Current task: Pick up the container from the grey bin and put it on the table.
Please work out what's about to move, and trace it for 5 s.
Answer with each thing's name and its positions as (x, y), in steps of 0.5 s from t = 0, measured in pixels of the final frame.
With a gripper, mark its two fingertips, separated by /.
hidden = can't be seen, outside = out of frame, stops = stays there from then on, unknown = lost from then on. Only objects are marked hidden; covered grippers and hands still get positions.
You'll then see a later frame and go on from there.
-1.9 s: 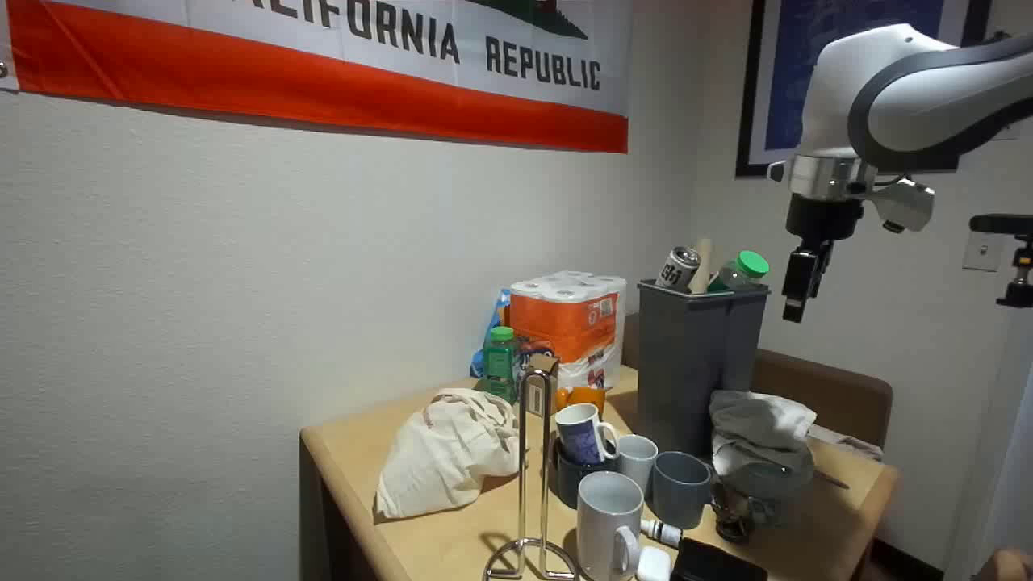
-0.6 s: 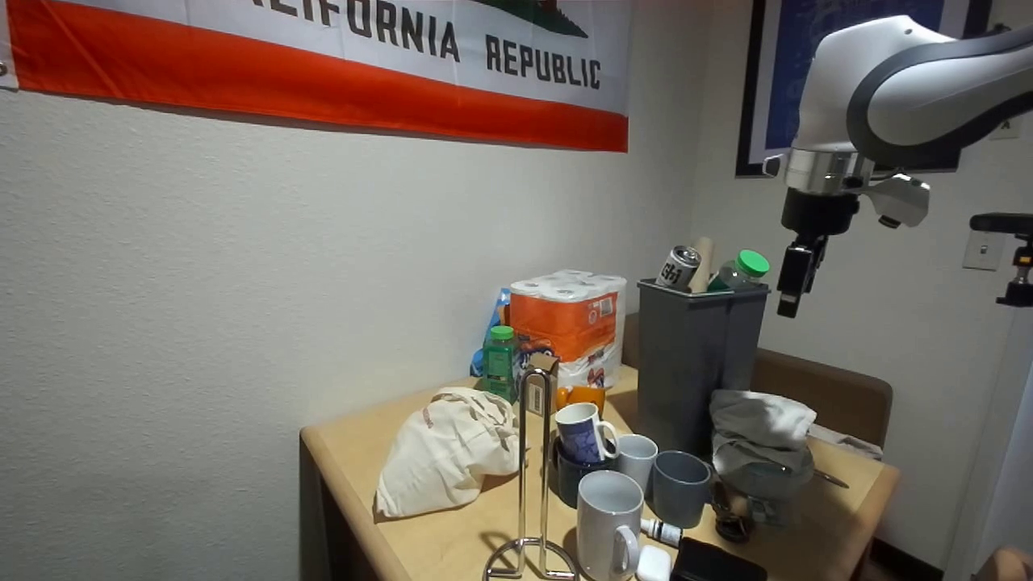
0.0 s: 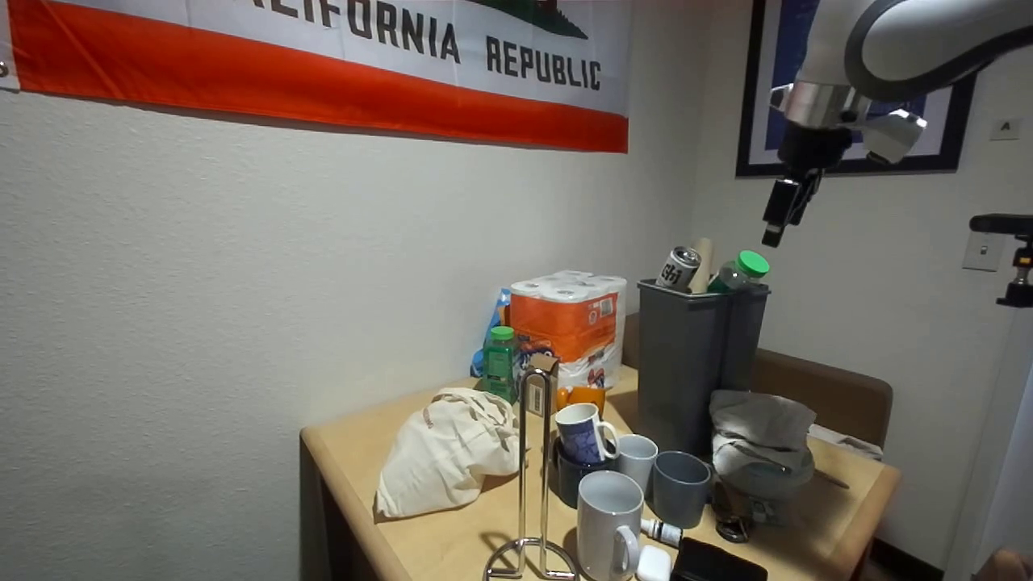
clear container with green lid: (731, 287) (731, 287) (731, 287) (731, 287) (731, 287) (731, 287) (728, 282) (731, 272) (737, 249) (751, 224) (755, 212)
brown cardboard tube: (697, 290) (697, 290) (697, 290) (697, 290) (697, 290) (697, 290) (696, 281) (693, 261) (694, 270) (701, 286) (705, 292)
gripper: (788, 222)/(770, 242) (786, 195)/(760, 210) (771, 231)/(742, 243) (767, 247)/(738, 258) (761, 261)/(740, 267) (761, 261)/(740, 266) (759, 255)/(737, 260) (760, 240)/(738, 245) (763, 212)/(740, 219) (774, 185)/(751, 195) (783, 157)/(761, 169)

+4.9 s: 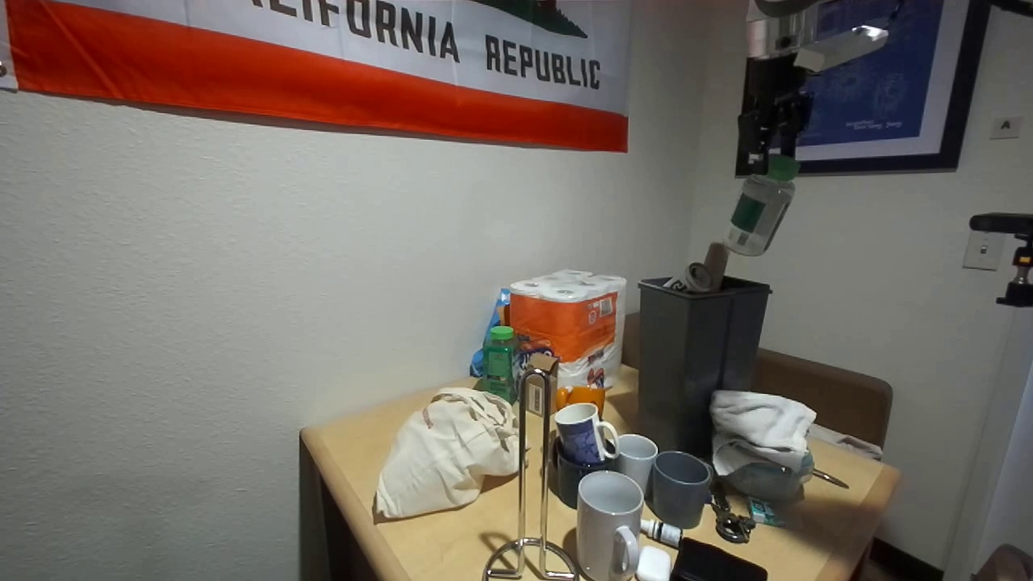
clear container with green lid: (762, 208) (735, 222) (708, 235) (692, 282) (694, 353) (705, 421) (717, 488) (709, 527) (709, 546) (698, 559) (689, 571)
gripper: (784, 163)/(761, 174) (766, 155)/(749, 167) (716, 176)/(708, 188) (693, 226)/(692, 238) (687, 294)/(688, 307) (695, 363)/(702, 380) (704, 417)/(715, 439) (695, 444)/(708, 472) (694, 463)/(710, 492) (683, 476)/(702, 509) (674, 490)/(694, 524)

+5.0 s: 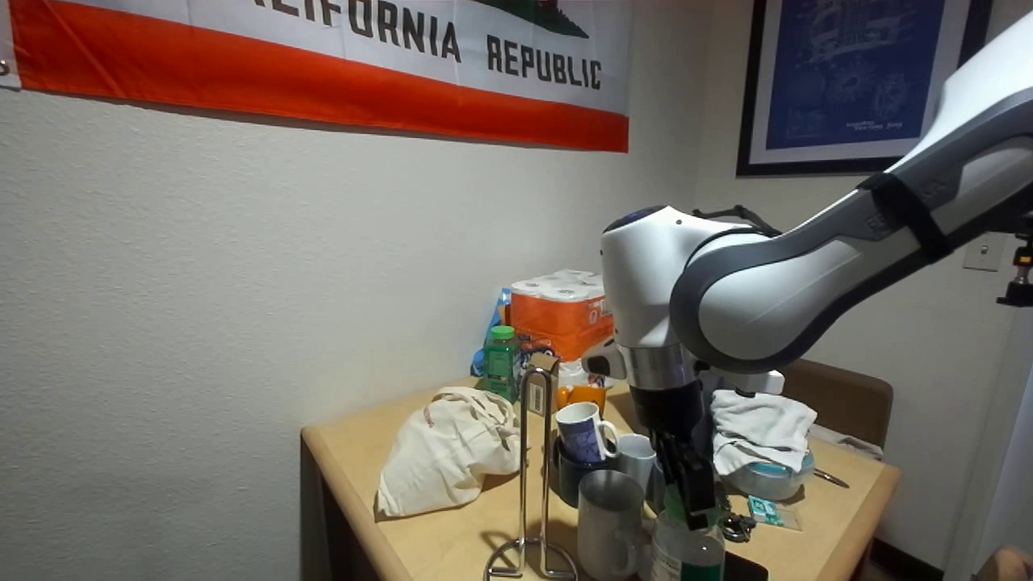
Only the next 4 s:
gripper: (674, 490)/(694, 524) (670, 488)/(693, 524) (668, 478)/(701, 527) (668, 471)/(701, 522) (673, 423)/(700, 463) (668, 361)/(686, 391) (659, 285)/(665, 305) (677, 240)/(678, 256) (686, 228)/(686, 243)

